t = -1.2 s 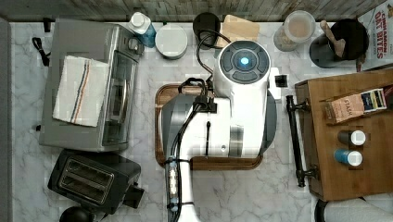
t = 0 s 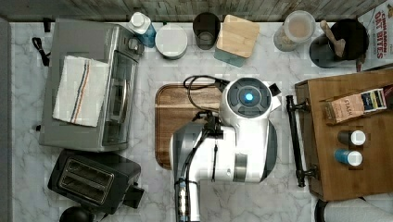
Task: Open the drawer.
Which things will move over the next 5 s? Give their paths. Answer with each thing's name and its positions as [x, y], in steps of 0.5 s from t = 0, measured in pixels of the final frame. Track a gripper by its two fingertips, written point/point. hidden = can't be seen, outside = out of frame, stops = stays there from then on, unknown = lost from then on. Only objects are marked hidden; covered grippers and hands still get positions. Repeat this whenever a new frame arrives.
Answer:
wooden drawer with black handle: [329, 137] [329, 137] [329, 137] [329, 137] [329, 137] [329, 137] [329, 137] [329, 137] [329, 137] [326, 138] [314, 140]
gripper: [249, 126]/[220, 118] [273, 122]/[243, 118] [303, 130]/[273, 130] [313, 135]/[283, 137] [316, 128]/[286, 132] [310, 130]/[282, 134] [302, 128]/[276, 132] [300, 132]/[274, 135] [299, 134]/[274, 136] [297, 135]/[271, 137] [284, 136]/[259, 137]

